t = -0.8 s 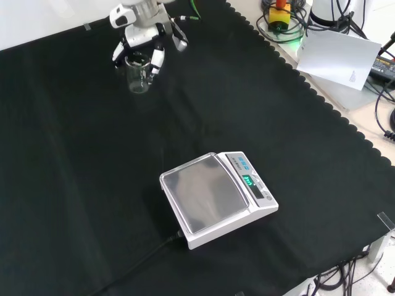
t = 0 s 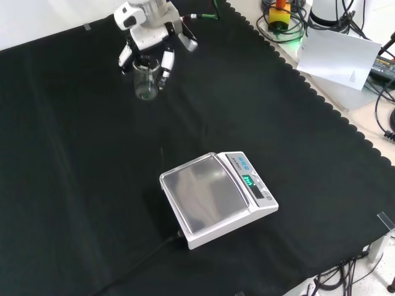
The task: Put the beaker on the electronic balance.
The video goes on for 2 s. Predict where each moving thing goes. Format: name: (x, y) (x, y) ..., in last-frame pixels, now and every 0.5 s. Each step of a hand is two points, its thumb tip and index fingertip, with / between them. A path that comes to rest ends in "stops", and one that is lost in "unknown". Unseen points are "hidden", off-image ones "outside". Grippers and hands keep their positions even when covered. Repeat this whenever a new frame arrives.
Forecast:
clear glass beaker: (146, 79) (175, 114) (200, 149) (203, 162) (206, 173)
white robot hand: (160, 88)/(126, 73) (194, 122)/(156, 117) (222, 154)/(184, 157) (224, 166)/(189, 171) (226, 175)/(193, 183)

